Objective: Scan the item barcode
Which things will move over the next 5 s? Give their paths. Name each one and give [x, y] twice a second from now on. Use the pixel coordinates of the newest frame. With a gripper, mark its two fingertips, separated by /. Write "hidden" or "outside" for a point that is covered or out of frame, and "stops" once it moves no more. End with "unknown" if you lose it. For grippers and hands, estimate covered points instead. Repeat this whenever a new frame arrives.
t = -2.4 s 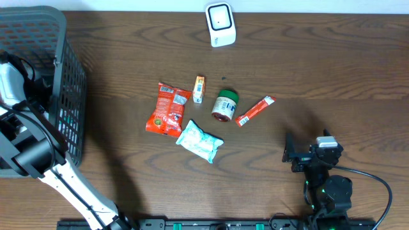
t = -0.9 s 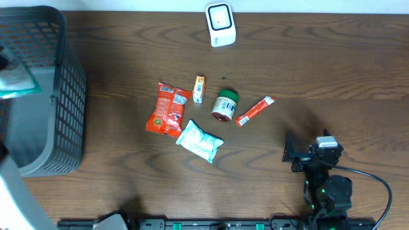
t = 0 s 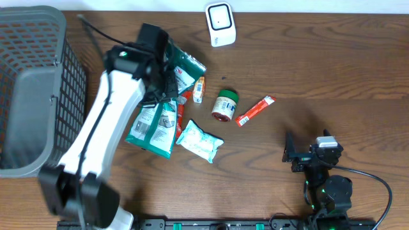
green 3M packet: [165, 101] [159, 107] [153, 113] [149, 116] stops
robot's left gripper: [163, 96]/[165, 96] [161, 96]/[162, 95] [154, 108]/[170, 103] [129, 81]/[153, 73] [80, 80]/[111, 64] stops

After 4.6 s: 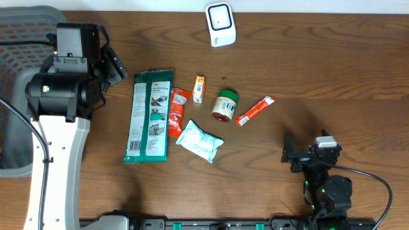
robot's right gripper: [286, 133]/[320, 130] [284, 134]/[316, 131] [292, 128]/[325, 125] [305, 113]/[344, 115] [286, 97]/[302, 100] [236, 80]/[264, 85] [221, 87]/[246, 92] [217, 88]/[243, 95] [215, 95]/[238, 101] [216, 98]/[232, 102] [218, 99]/[235, 101]

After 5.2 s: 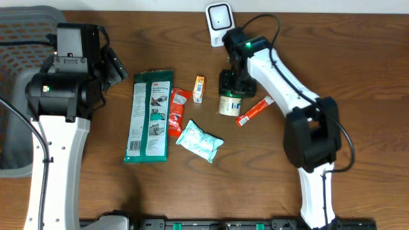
jar with green lid: [230, 103] [228, 99] [228, 105] [234, 110] stops
robot's right gripper: [223, 93]/[240, 95] [218, 92]/[237, 91] [218, 100]/[236, 98] [222, 107]/[244, 103] [220, 111]/[246, 107] [229, 90]/[261, 95] [220, 108]/[250, 107] [220, 111]/[249, 107] [221, 114]/[243, 108] [221, 113]/[240, 104] [222, 117]/[244, 110]

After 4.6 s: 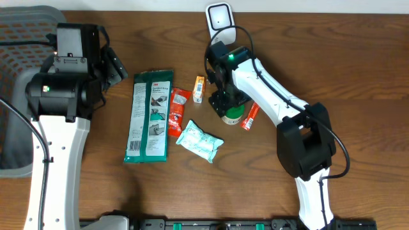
jar with green lid: [233, 112] [233, 112] [233, 111] [233, 111] [233, 111] [233, 111] [233, 111] [233, 111] [233, 111] [235, 103] [232, 75]
robot's right gripper: [220, 114]/[240, 103] [223, 116]/[243, 111] [225, 117]/[243, 110] [217, 111]/[245, 101] [221, 101]/[251, 94] [220, 112]/[245, 107] [218, 119]/[242, 114] [218, 113]/[242, 108] [222, 113]/[241, 109] [226, 114]/[243, 110] [235, 53]/[258, 50]

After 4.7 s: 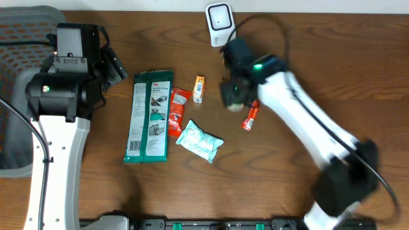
jar with green lid: [235, 98] [230, 59] [225, 21] [223, 11] [225, 11] [227, 11] [230, 10] [267, 37] [312, 71] [358, 105] [362, 115]
robot's right gripper: [226, 96]/[245, 92] [234, 32]/[257, 29] [221, 12]/[241, 7] [214, 4]/outside [218, 17]/[235, 11] [219, 15]/[236, 10] [220, 8]/[237, 5] outside [308, 71]/[331, 71] [360, 96]/[378, 107] [358, 105]/[373, 117]

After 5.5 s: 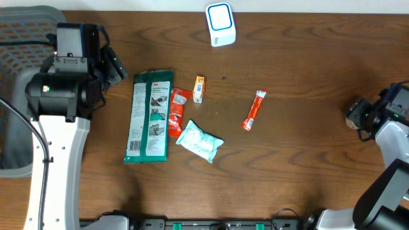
red stick sachet: [254, 110] [254, 110] [254, 110] [254, 110] [254, 110] [254, 111] [257, 113] [262, 116] [261, 116] [268, 119] [268, 128]
robot's right gripper: [352, 108]/[371, 123] [353, 104]/[378, 124] [315, 88]/[344, 101] [248, 92]/[267, 94] [250, 105]/[258, 107] [249, 101]/[260, 102] [252, 104]/[259, 104] [259, 111]/[269, 113] [254, 98]/[269, 97] [267, 111]/[285, 110] [270, 124]/[290, 122]

